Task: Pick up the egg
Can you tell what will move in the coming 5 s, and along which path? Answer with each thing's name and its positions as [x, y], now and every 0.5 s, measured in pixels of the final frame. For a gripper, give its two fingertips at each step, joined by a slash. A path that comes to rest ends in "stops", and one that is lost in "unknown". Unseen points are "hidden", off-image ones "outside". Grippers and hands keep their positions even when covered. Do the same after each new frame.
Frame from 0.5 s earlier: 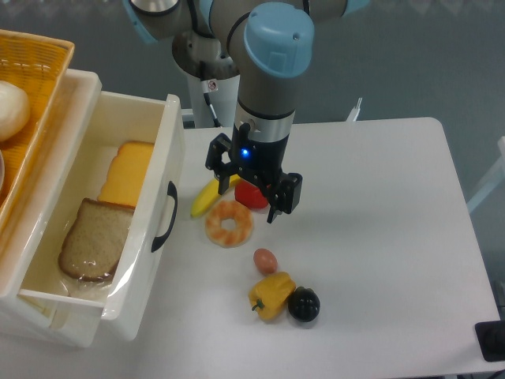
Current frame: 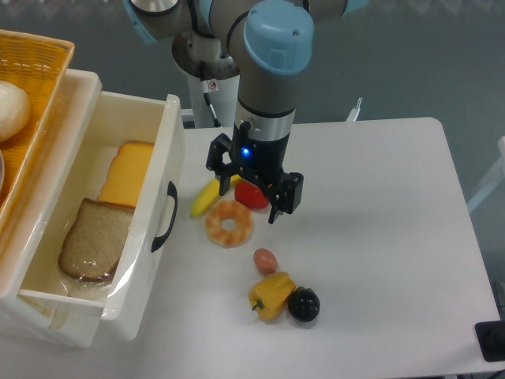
gripper: [271, 218]/[226, 192] [270, 224]/[226, 198] [258, 231]/[218, 205] [265, 230]/[219, 215] [286, 215]/[239, 216] [289, 227]/[246, 233] [291, 237]/[250, 244] [292, 246]/[252, 258] [283, 254]/[244, 266] stops

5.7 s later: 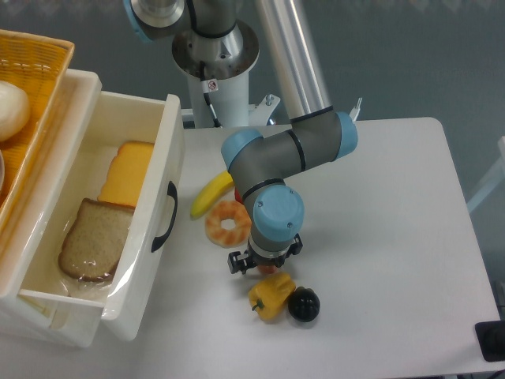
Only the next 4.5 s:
brown egg: [265, 262] [263, 265] [263, 267] [264, 268] [264, 259] [254, 250] [241, 248] [233, 249] stops
gripper: [279, 259]/[245, 270] [276, 260]/[248, 268] [270, 263]/[255, 267] [268, 267]/[259, 269] [271, 263]/[261, 261] [264, 248]/[254, 243] [247, 252]/[238, 245] [242, 253]/[233, 246] stops

